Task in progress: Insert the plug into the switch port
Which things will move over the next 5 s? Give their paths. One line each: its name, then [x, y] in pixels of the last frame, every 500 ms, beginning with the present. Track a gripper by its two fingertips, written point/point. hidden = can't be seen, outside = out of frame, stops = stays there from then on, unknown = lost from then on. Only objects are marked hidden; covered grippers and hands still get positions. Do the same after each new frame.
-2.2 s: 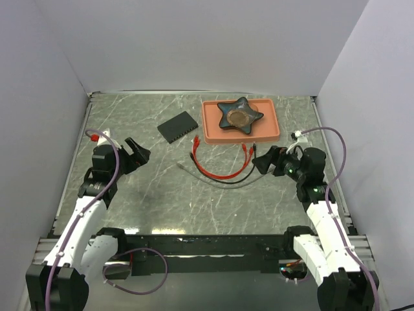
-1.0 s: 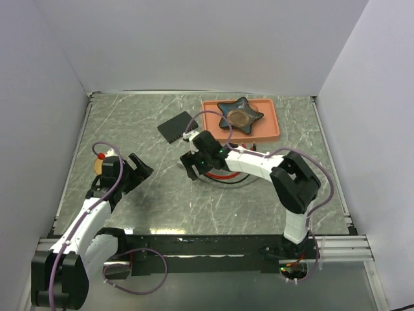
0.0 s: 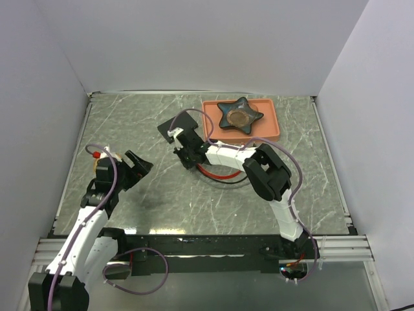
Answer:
grey network cable: [223, 181] [222, 186] [221, 191] [221, 192] [221, 189] [220, 183] [220, 183] [219, 183] [219, 189] [221, 191] [222, 194]
robot's left gripper: [137, 176]/[151, 164] [142, 173]/[155, 163] [154, 169]/[165, 168] [165, 170]/[171, 174] [179, 176]/[180, 176] [175, 163]/[176, 163] [175, 166]/[176, 165] [174, 163]/[175, 163] [164, 164]/[174, 162] [174, 167]/[179, 172] [178, 171]/[181, 176]
robot's right gripper: [185, 165]/[185, 165] [187, 177]/[187, 177] [181, 182]/[181, 182] [180, 184]/[180, 184] [180, 183]/[180, 183] [180, 184]/[185, 169] [176, 176]/[189, 161] [174, 170]/[175, 169] [179, 170]/[179, 170] [188, 182]/[188, 182] [187, 185]/[187, 185]

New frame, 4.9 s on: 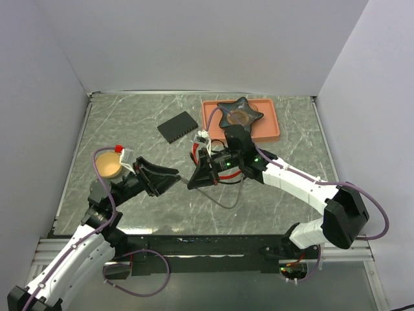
black network switch: [177, 127] [177, 127] [177, 127] [177, 127] [177, 127] [177, 127] [177, 127] [178, 128] [179, 128] [176, 135] [167, 157]
grey network cable: [222, 194] [222, 191] [221, 183] [220, 182] [220, 182] [221, 183] [226, 186] [239, 190] [253, 194] stops
robot's left gripper: [177, 170]/[180, 175] [184, 174]/[184, 174] [176, 162]/[176, 162] [177, 162]/[177, 162] [178, 161]/[178, 161] [179, 161]/[179, 161] [174, 164]/[184, 159] [171, 132]/[189, 127] [174, 115]/[190, 112] [173, 121]/[187, 120] [163, 142]/[177, 139]
robot's right gripper: [188, 186]/[188, 186] [186, 184]/[186, 184] [178, 190]/[187, 172] [181, 172]/[196, 156] [180, 170]/[184, 165] [181, 166]/[182, 165] [186, 164]/[186, 164] [218, 163]/[218, 163] [224, 168]/[224, 168] [224, 170]/[224, 170] [224, 177]/[224, 177]

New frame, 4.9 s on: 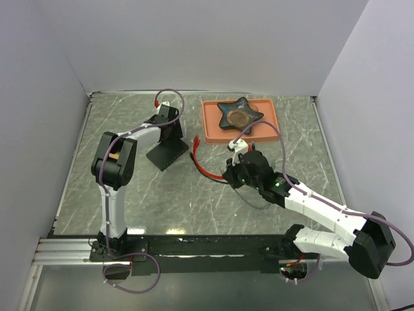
black network switch: [168, 154] [164, 181] [162, 185] [163, 187] [166, 191] [170, 192] [171, 191] [170, 188] stops
grey network cable: [253, 196] [246, 200] [239, 208] [228, 212] [227, 210] [232, 209] [234, 210] [234, 213] [235, 214] [235, 217] [232, 219]
robot's left gripper: [164, 139]/[178, 136] [163, 163]/[177, 158] [144, 169]/[161, 161] [142, 176]/[158, 168] [147, 186]/[161, 179] [148, 189]/[162, 181] [149, 185]/[164, 178] [149, 184]/[164, 177] [147, 190]/[162, 182] [150, 182]/[165, 175] [153, 183]/[167, 176]
robot's right gripper: [224, 175]/[224, 175] [214, 182]/[214, 182] [203, 192]/[203, 192] [181, 203]/[181, 203] [181, 193]/[181, 193] [184, 189]/[184, 189] [192, 211]/[192, 210] [191, 202]/[191, 202] [194, 198]/[194, 198] [190, 206]/[191, 206] [184, 204]/[184, 204]

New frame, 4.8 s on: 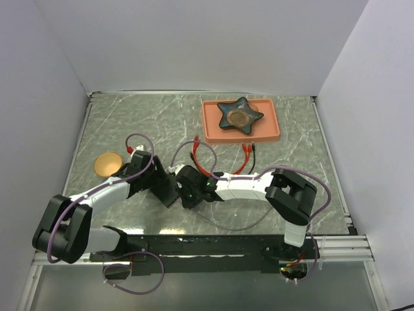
black network switch: [169, 188] [168, 187] [167, 187] [167, 186] [166, 184] [166, 183] [166, 182] stops
grey network cable: [233, 219] [232, 219] [231, 219] [231, 220] [230, 220] [230, 218] [230, 215] [231, 214] [231, 213] stops
robot's right gripper: [185, 205]/[186, 205] [183, 204]/[183, 204] [181, 205]/[182, 205] [181, 204]/[181, 204] [181, 203]/[181, 203] [182, 198]/[183, 198] [182, 197]/[183, 197] [182, 196]/[182, 196] [182, 194]/[182, 194] stops

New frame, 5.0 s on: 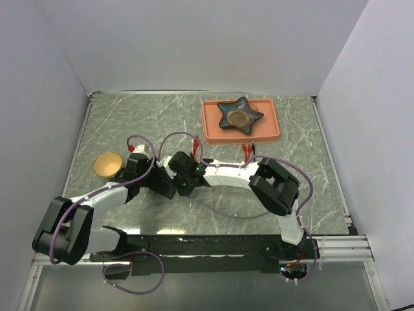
red network cable: [220, 166] [220, 166] [220, 166] [220, 166] [220, 166] [220, 166] [220, 166] [224, 170] [228, 173] [231, 181] [230, 181]
red network cable: [222, 167] [222, 167] [222, 167] [222, 167] [222, 167] [222, 167] [222, 167] [225, 170] [228, 173] stops
black network cable: [226, 172] [226, 172] [226, 172] [226, 172] [226, 172] [226, 172] [227, 172] [231, 174] [234, 175] stops
robot's left gripper: [156, 179]/[167, 175] [154, 178]/[166, 174] [150, 183]/[166, 178] [146, 183]/[163, 176] [144, 177]/[160, 169] [142, 174]/[158, 166] [141, 173]/[157, 164] [141, 173]/[156, 164] [141, 173]/[157, 164] [145, 172]/[160, 163] [145, 172]/[161, 164]
robot's right gripper: [180, 193]/[180, 193] [177, 193]/[178, 192] [175, 193]/[178, 190] [164, 192]/[178, 176] [180, 165]/[198, 155] [190, 155]/[210, 149] [188, 158]/[206, 153] [195, 160]/[204, 158] [203, 165]/[203, 165] [204, 182]/[208, 179] [196, 177]/[208, 169]

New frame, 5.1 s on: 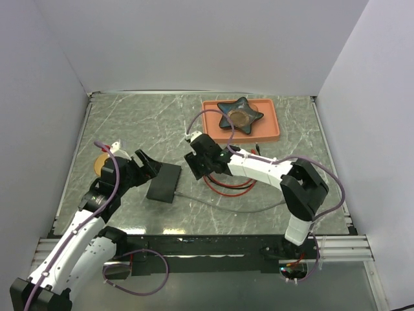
red network cable: [230, 181] [230, 181] [228, 179] [210, 184] [206, 185] [204, 186] [203, 186] [203, 185] [202, 184] [202, 183] [206, 182]
robot's left gripper: [145, 172]/[161, 164] [144, 173]/[159, 165] [146, 172]/[161, 164] [155, 171]/[168, 165] [160, 170]/[170, 166] [165, 169]/[171, 166] [169, 167]/[169, 166] [169, 167]/[170, 167] [169, 167]/[169, 167] [166, 168]/[170, 166] [150, 169]/[163, 161]
robot's right gripper: [195, 174]/[207, 167] [203, 175]/[205, 174] [204, 177]/[204, 177] [189, 187]/[189, 187] [185, 189]/[185, 189] [183, 191]/[183, 191] [181, 194]/[187, 185] [168, 184]/[177, 172] [168, 181]/[175, 174] [170, 177]/[170, 177] [179, 178]/[179, 178]

